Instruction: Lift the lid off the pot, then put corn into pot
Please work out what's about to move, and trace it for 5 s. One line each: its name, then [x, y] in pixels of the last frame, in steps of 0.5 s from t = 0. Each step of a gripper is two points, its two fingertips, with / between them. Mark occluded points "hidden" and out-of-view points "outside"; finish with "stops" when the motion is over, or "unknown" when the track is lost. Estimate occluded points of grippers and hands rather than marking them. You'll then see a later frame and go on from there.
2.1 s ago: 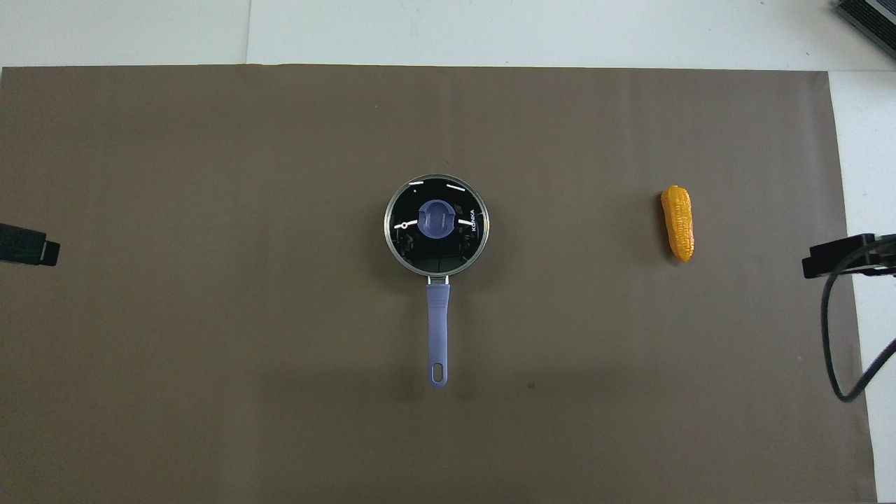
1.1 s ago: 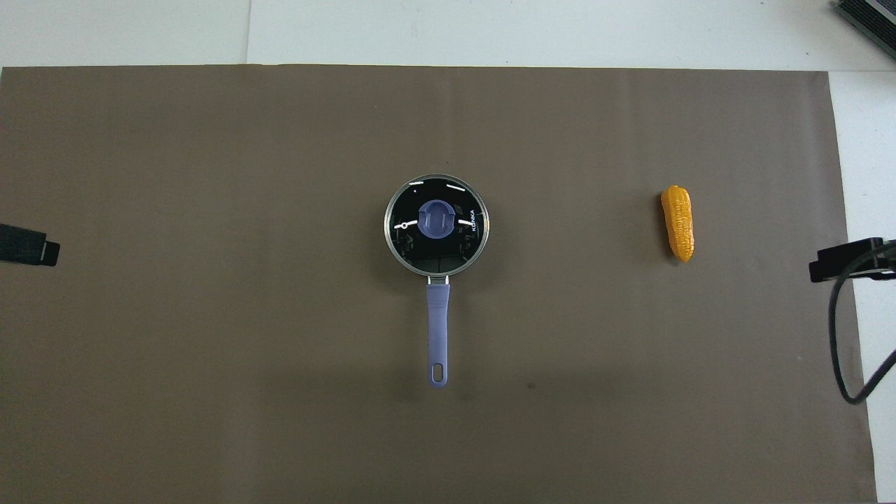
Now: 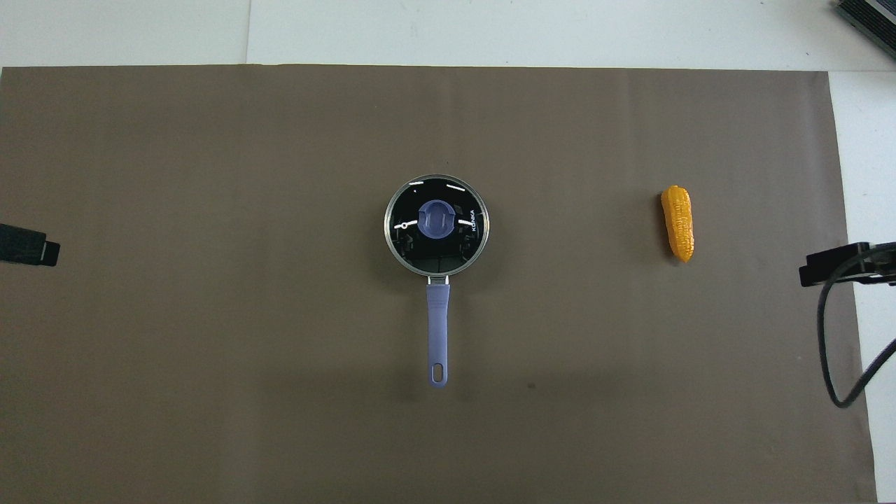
yellow corn cob: [678, 223] [678, 223] [678, 223] [678, 223] [677, 222] [674, 215] [656, 200] [640, 201] [653, 199] [650, 200] [655, 194]
robot's left gripper: [46, 253]/outside [49, 255]/outside [74, 247]/outside [258, 219]/[176, 211] [376, 215]/[305, 212] [441, 222]/[378, 222] [461, 226]/[403, 226] [458, 221]/[403, 220] [459, 218]/[408, 218] [452, 217]/[418, 217] [442, 208]/[405, 208]
robot's right gripper: [887, 275]/[807, 276] [827, 241]/[756, 245] [706, 196]/[652, 202] [699, 198]/[650, 202] [686, 218]/[653, 222] [680, 215]/[660, 218] [659, 199]/[636, 204] [649, 201]/[625, 205] [661, 200]/[637, 203] [657, 200]/[634, 204] [665, 196]/[641, 199]

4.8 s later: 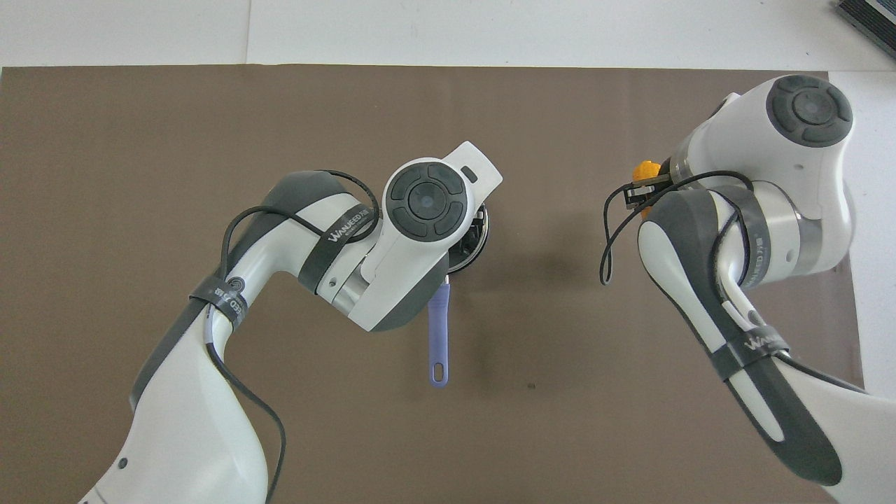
glass lid with blue knob: [435, 221] [409, 207] [336, 190] [207, 181] [186, 190] [189, 205] [193, 220] stops
yellow corn cob: [650, 200] [661, 186] [657, 179] [568, 190] [529, 195] [464, 209] [433, 223] hidden [424, 231] stops
robot's left gripper: [451, 215]/[415, 214] [402, 188]/[365, 189] [291, 167]/[254, 168] [200, 171]/[164, 168] [194, 200]/[160, 197] [195, 216]/[163, 211] [200, 220]/[159, 213] [169, 189]/[111, 176] [101, 208]/[26, 193] [77, 232]/outside [71, 229]/outside
robot's right gripper: [659, 200]/[635, 204] [667, 179]/[643, 182] [661, 184]/[637, 187] [575, 194]/[551, 196] [476, 194]/[452, 195] [449, 194]/[426, 194] [440, 209]/[418, 209] [446, 222]/[424, 221] [455, 219]/[411, 218] [507, 176]/[450, 167] [648, 161]/[581, 151]

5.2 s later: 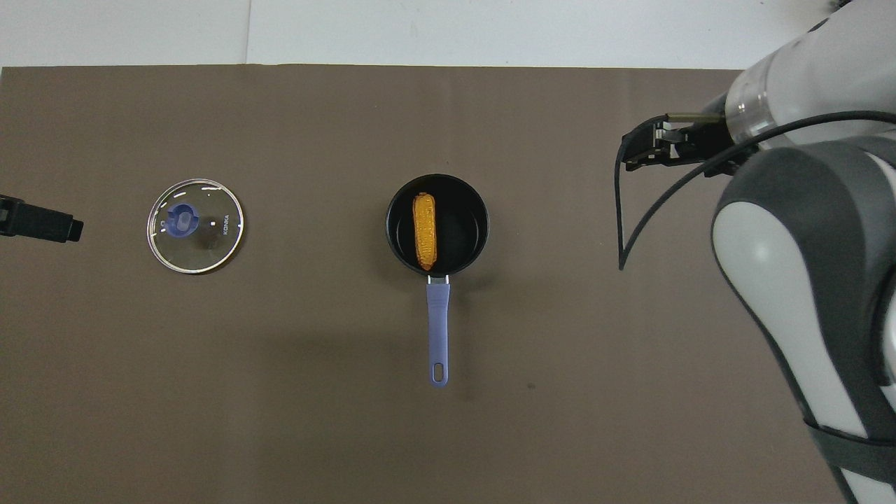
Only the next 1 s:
robot's left gripper: [71, 229]/outside [65, 230]/outside [57, 240]/outside
robot's right gripper: [702, 167]/[631, 162] [809, 191]/[733, 193] [823, 219]/[748, 219]

